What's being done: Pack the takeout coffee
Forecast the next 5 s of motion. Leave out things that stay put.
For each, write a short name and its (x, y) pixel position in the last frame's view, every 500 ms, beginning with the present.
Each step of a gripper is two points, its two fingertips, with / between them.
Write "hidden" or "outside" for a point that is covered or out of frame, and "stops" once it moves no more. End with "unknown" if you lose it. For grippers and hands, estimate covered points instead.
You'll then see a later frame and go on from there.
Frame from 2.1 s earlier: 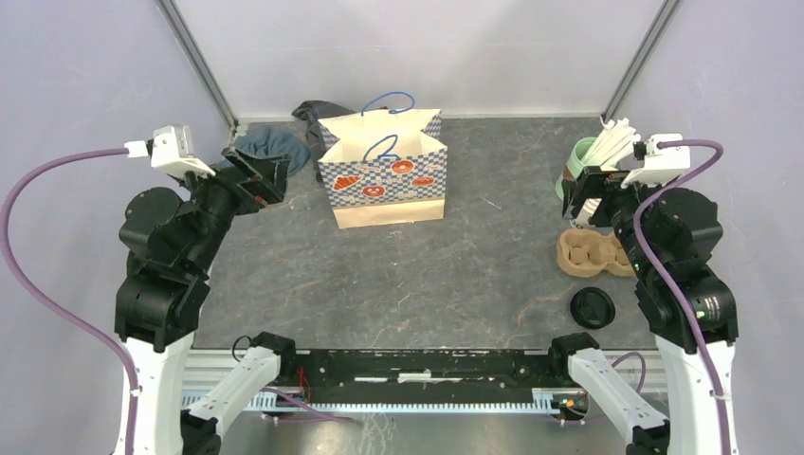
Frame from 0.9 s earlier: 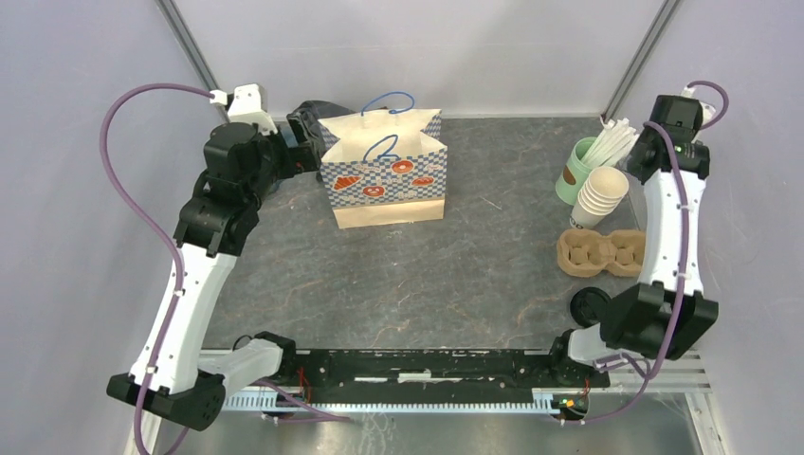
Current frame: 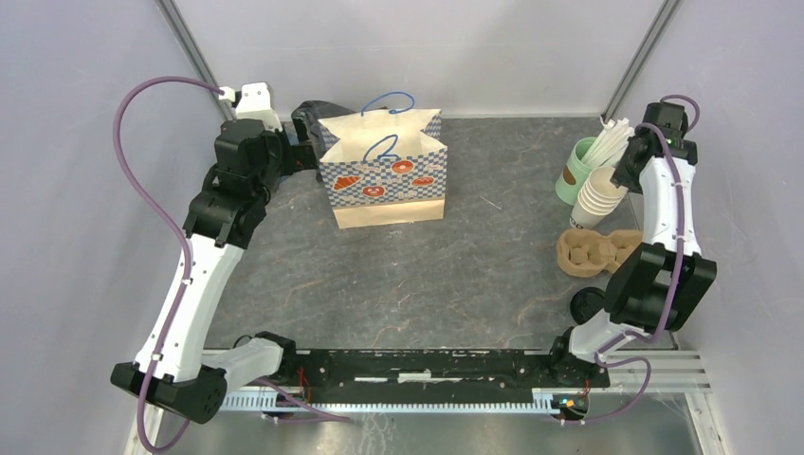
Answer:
white paper cup: (602, 192) (602, 192) (606, 192) (610, 190) (624, 172) (595, 167) (445, 248) (434, 280) stops
robot's left gripper: (268, 145)/(310, 140) (268, 144)/(310, 139) (269, 144)/(311, 139) (270, 144)/(312, 139) (271, 144)/(313, 140) (277, 144)/(320, 142) (275, 144)/(317, 141) (274, 144)/(317, 141) (276, 147)/(318, 145) (278, 153)/(319, 151) (280, 155)/(321, 152)
robot's right gripper: (621, 186)/(631, 189) (623, 193)/(627, 194) (630, 185)/(630, 185) (632, 192)/(632, 192) (636, 187)/(636, 187) (647, 137)/(647, 137) (446, 242)/(446, 242) (442, 265)/(442, 265) (479, 226)/(502, 215) (573, 274)/(593, 284) (578, 294)/(585, 298)

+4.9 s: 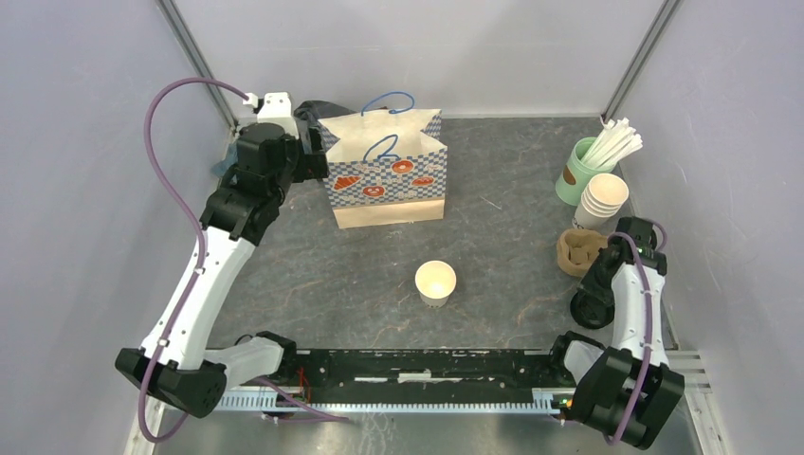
black plastic lid: (592, 307) (592, 307) (592, 307) (592, 307) (595, 304) (595, 260) (502, 200) (460, 193) (454, 186) stops
robot's left gripper: (279, 154)/(320, 152) (281, 155)/(322, 153) (280, 155)/(321, 153) (280, 155)/(321, 153) (281, 155)/(322, 153) (300, 153)/(341, 155) (345, 129)/(382, 127) (418, 195)/(433, 177) (435, 189)/(447, 174) stops
robot's right gripper: (581, 295)/(589, 300) (578, 293)/(580, 294) (576, 294)/(578, 295) (577, 295)/(577, 295) (585, 287)/(585, 287) (595, 239)/(595, 239) (501, 197)/(501, 197) (468, 195)/(468, 195) (465, 188)/(465, 188) stops

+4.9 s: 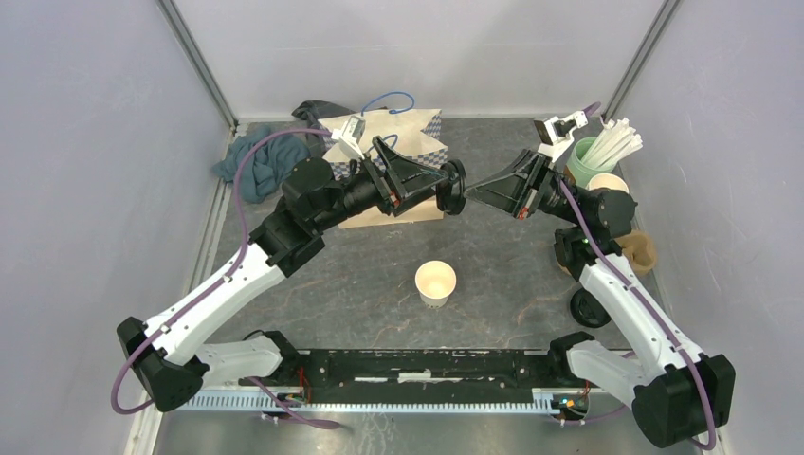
black plastic lid: (452, 187) (450, 190) (448, 190) (449, 190) (450, 191) hidden hidden hidden (436, 276) stops
robot's left gripper: (434, 188)/(445, 173) (437, 188)/(448, 174) (441, 195)/(453, 181) (443, 196)/(456, 181) (444, 197)/(457, 182) (431, 199)/(449, 186) (425, 241)/(456, 245) (415, 265)/(445, 275) (420, 266)/(451, 278) stops
robot's right gripper: (464, 190)/(464, 190) (462, 192)/(462, 192) (461, 192)/(461, 192) (461, 192)/(461, 192) (460, 192)/(460, 192) (459, 184)/(462, 178) (501, 218)/(530, 207) (505, 240)/(534, 229) (503, 243)/(531, 232) (500, 244)/(528, 234) (498, 245)/(525, 235)

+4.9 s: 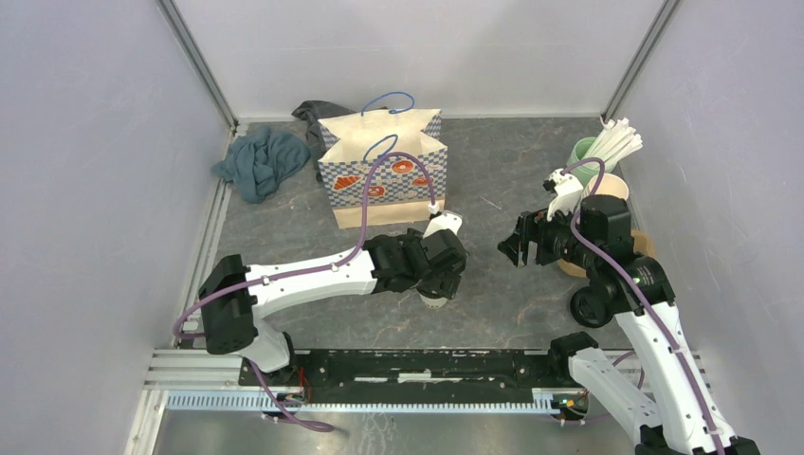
robot's left gripper: (418, 269)/(451, 283) (417, 268)/(452, 283) (402, 264)/(436, 271) (400, 283)/(417, 276) (406, 277)/(417, 271) (408, 280)/(417, 275) (409, 279)/(419, 273) (408, 279)/(419, 273) (412, 270)/(428, 264) (411, 277)/(425, 272) (408, 269)/(418, 264)
robot's right gripper: (498, 244)/(526, 235) (496, 246)/(522, 236) (479, 266)/(494, 258) (458, 277)/(468, 274) (453, 276)/(461, 273) (451, 275)/(458, 273) (450, 277)/(457, 275) (450, 279)/(457, 277) (446, 269)/(455, 268) stops

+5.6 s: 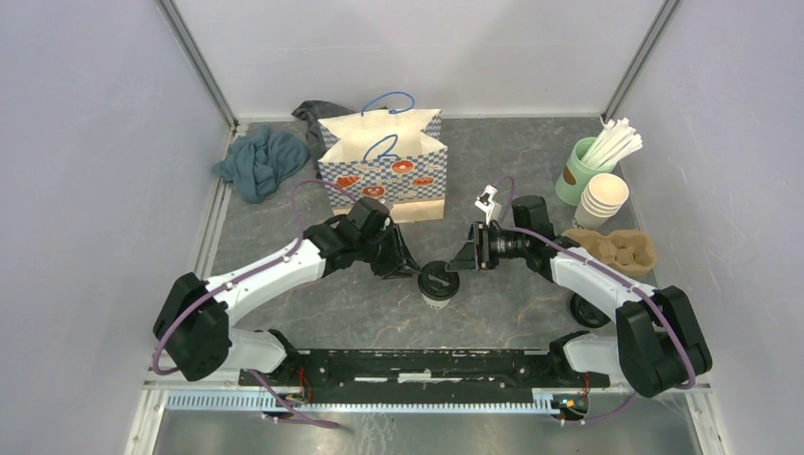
robot's left gripper: (412, 274)/(419, 271) (414, 277)/(420, 274) (416, 279)/(420, 277) (411, 269)/(426, 266) (423, 287)/(440, 285) (430, 266)/(444, 264) (420, 272)/(433, 271) (411, 270)/(436, 269) (418, 278)/(430, 276) stops
robot's right gripper: (446, 268)/(452, 267) (447, 272)/(453, 272) (448, 273)/(454, 272) (449, 275)/(456, 274) (453, 277)/(460, 275) (458, 281)/(466, 283) (456, 279)/(467, 280) (461, 278)/(468, 277) (458, 293)/(462, 292) stops

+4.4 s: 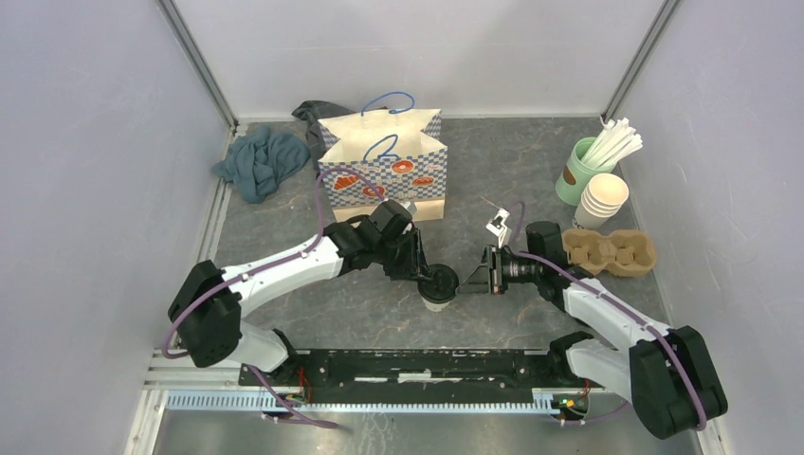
robot's left gripper: (420, 278)/(430, 276) (420, 279)/(429, 277) (421, 280)/(428, 278) (421, 281)/(428, 280) (420, 281)/(427, 280) (420, 281)/(427, 279) (413, 278)/(429, 275) (372, 269)/(402, 264) (352, 268)/(383, 261) stops
robot's right gripper: (456, 291)/(459, 291) (457, 294)/(459, 294) (458, 291)/(463, 291) (457, 287)/(460, 288) (458, 292)/(460, 293) (459, 287)/(465, 287) (464, 280)/(483, 273) (427, 279)/(449, 255) (419, 292)/(441, 262) stops

